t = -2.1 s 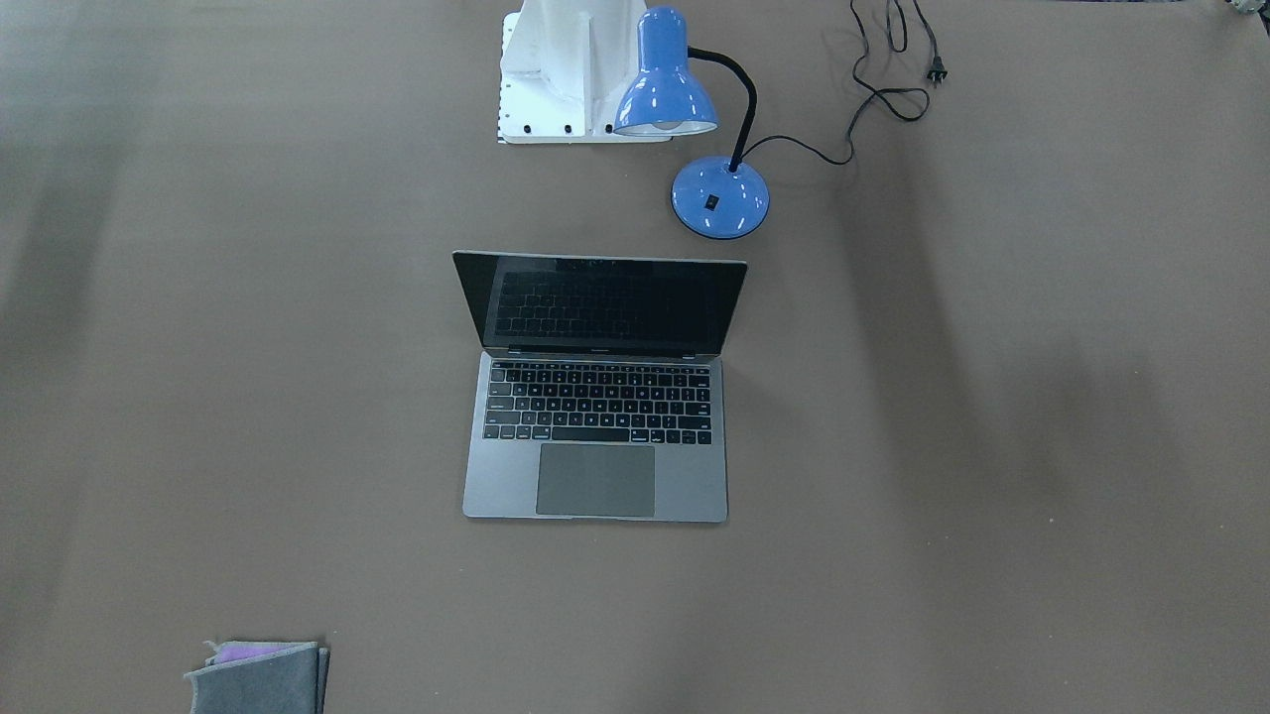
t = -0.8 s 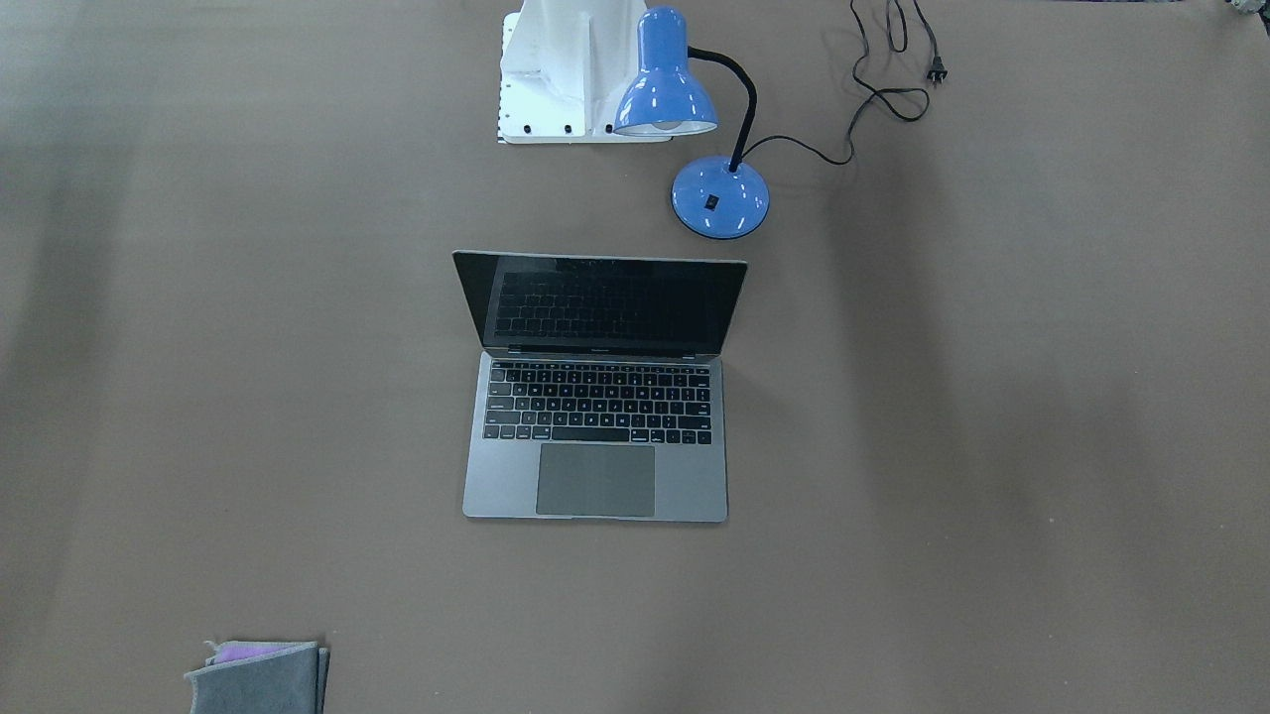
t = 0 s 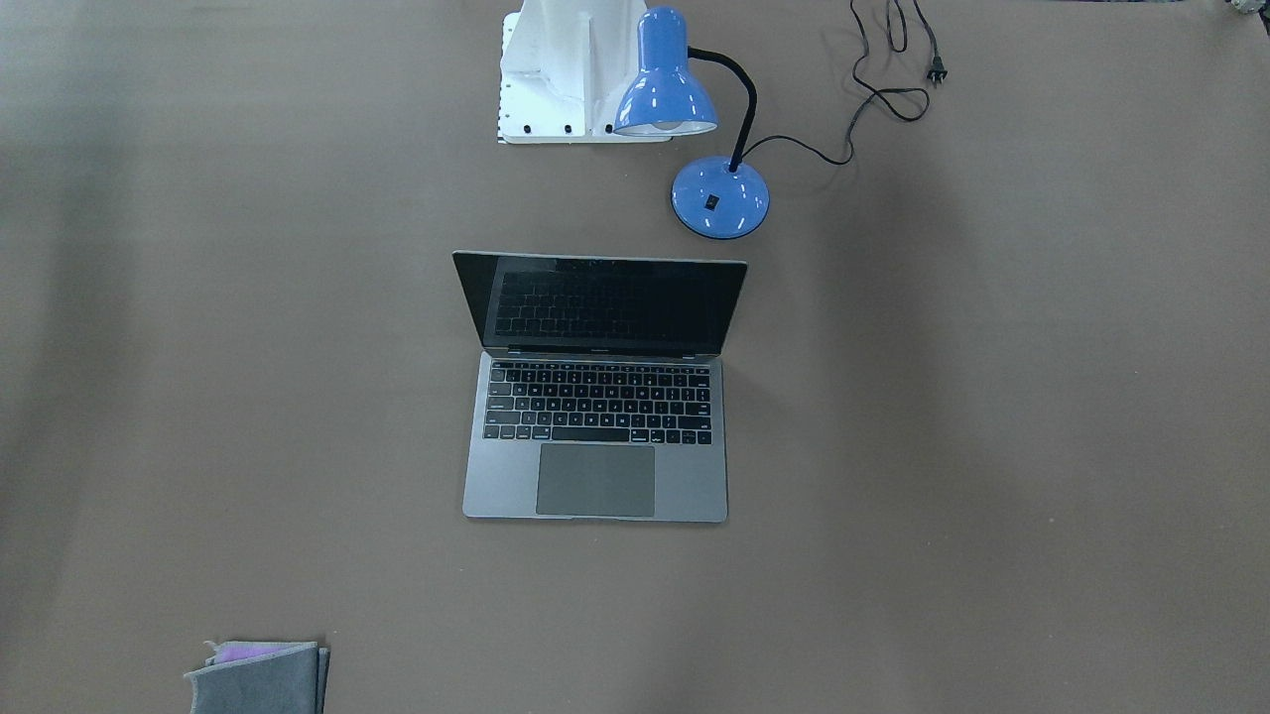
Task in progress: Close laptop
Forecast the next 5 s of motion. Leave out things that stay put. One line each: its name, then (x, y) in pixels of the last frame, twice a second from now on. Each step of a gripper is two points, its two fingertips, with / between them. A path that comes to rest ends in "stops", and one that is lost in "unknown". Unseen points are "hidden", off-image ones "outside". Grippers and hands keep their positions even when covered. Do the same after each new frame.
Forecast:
robot's left gripper: outside outside outside/(1239, 236) (1093, 295)/(1037, 253) (898, 255)/(896, 253) (825, 221)/(825, 221) (731, 214)/(731, 214) (708, 219)/(708, 219) (703, 227)/(703, 227) (699, 242)/(699, 242) (699, 272)/(699, 272)
robot's right gripper: outside outside outside (35, 237)/outside (169, 219)/(169, 219) (353, 197)/(353, 197) (446, 195)/(446, 195) (495, 210)/(495, 210) (500, 233)/(500, 233) (487, 255)/(487, 255) (483, 272)/(483, 272)

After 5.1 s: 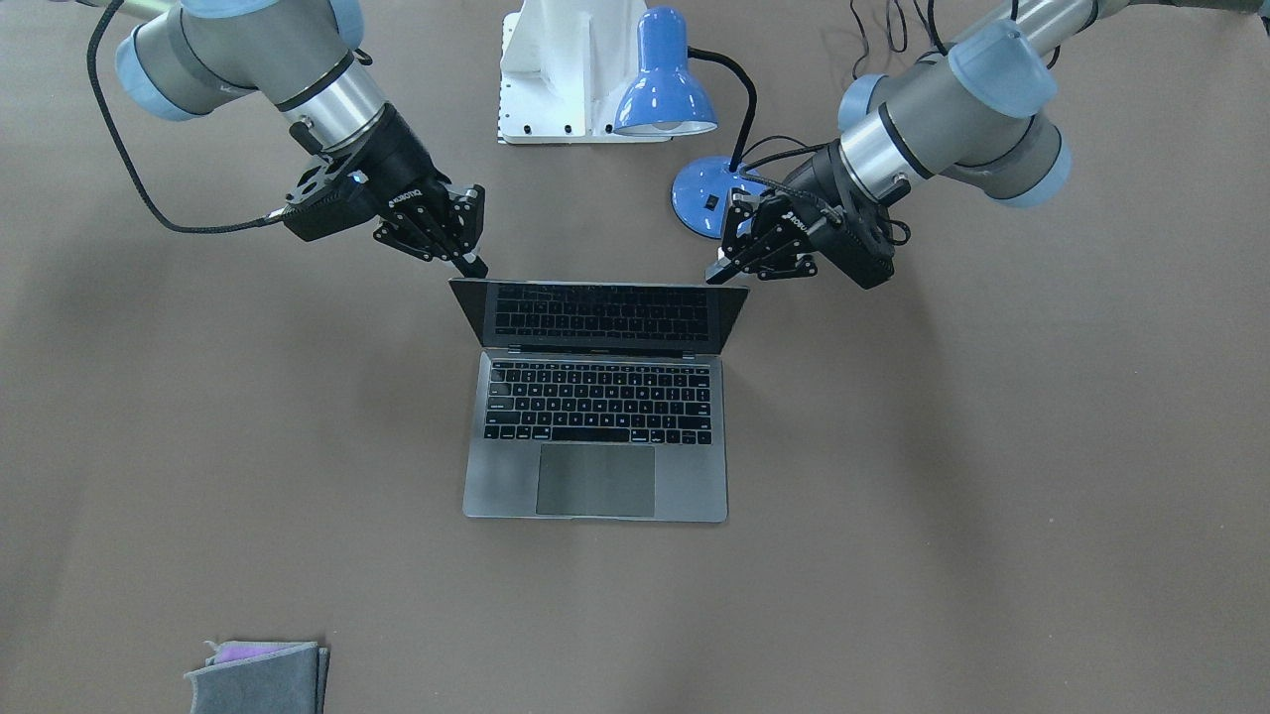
grey laptop: (597, 401) (597, 414) (597, 427) stops
robot's left gripper: (701, 281)/(701, 281) (715, 315)/(715, 315) (720, 356)/(720, 356) (719, 415)/(719, 415) (727, 466)/(727, 466) (726, 495)/(726, 495) (716, 495)/(716, 495) (751, 460)/(750, 460) (929, 424)/(889, 406) (1160, 400)/(1090, 363) outside
robot's right gripper: (483, 277)/(483, 277) (482, 305)/(482, 305) (474, 366)/(474, 366) (476, 406)/(476, 406) (478, 429)/(478, 429) (472, 454)/(472, 454) (476, 459)/(476, 459) (405, 467)/(405, 467) (195, 470)/(163, 472) outside outside

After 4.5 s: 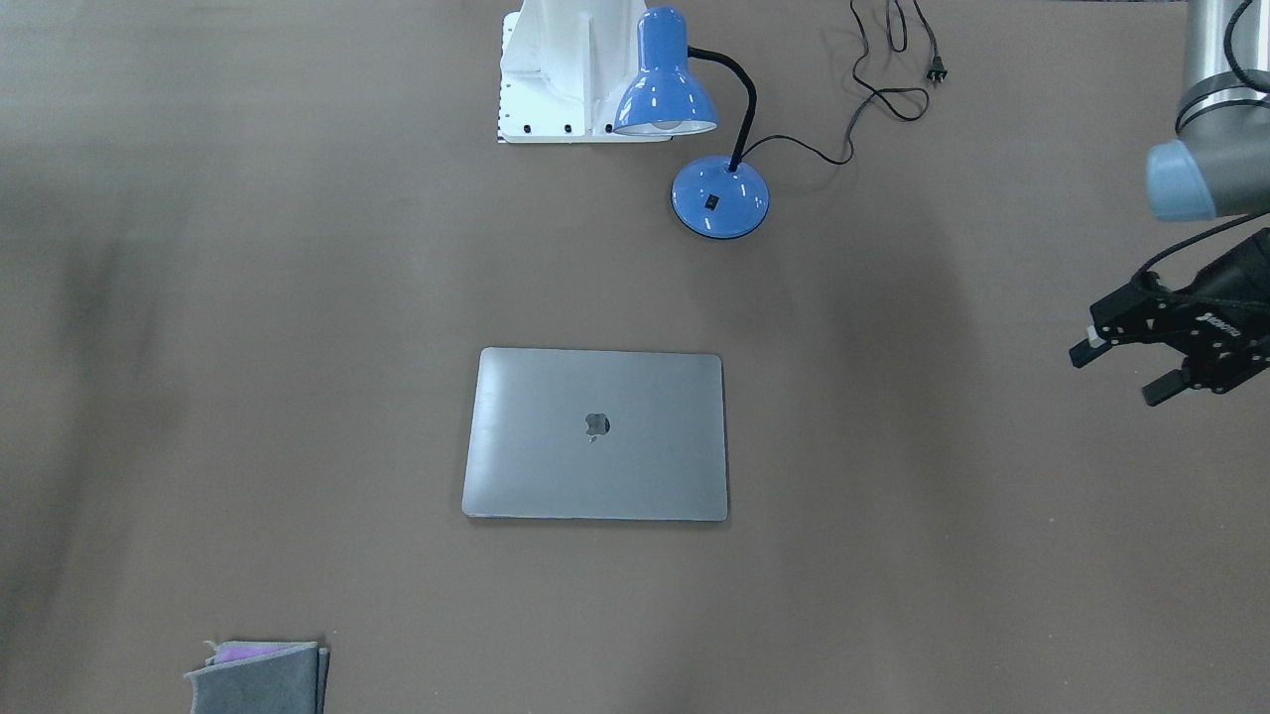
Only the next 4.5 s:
robot's left gripper: (1141, 400)/(1072, 363) outside outside outside outside outside outside stops

